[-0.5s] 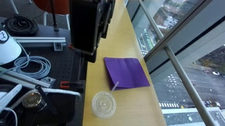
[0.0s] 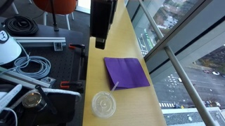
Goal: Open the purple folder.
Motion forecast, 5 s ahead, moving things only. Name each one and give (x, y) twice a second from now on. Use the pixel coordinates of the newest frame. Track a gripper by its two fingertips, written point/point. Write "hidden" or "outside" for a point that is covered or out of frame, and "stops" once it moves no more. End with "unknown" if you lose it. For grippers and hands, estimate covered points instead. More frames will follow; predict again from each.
purple folder: (126, 73) (126, 73) (126, 73) (126, 73) (126, 73) (126, 73) (126, 73) (126, 73) (126, 73) (130, 78) (140, 91)
gripper: (100, 48)/(106, 30) (120, 43)/(120, 28) (140, 76)/(137, 59) (135, 96)/(133, 78) (125, 92)/(126, 76) (120, 95)/(121, 79) (116, 92)/(118, 77) (114, 90)/(115, 80) (117, 85)/(117, 84) (129, 82)/(129, 81) (148, 76)/(148, 76)

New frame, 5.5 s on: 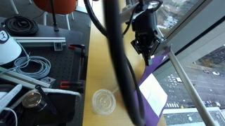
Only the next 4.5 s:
purple folder: (149, 91) (141, 88) (133, 85) (130, 85) (129, 82) (127, 81) (126, 82) (125, 84) stops
gripper: (150, 65)/(150, 65) (125, 63)/(124, 63) (109, 62)/(109, 62) (106, 58)/(106, 58) (105, 53)/(105, 53) (108, 49)/(106, 47) (112, 45)/(108, 38) (112, 56)/(110, 45) (122, 53)/(118, 42) (144, 61)/(137, 47)

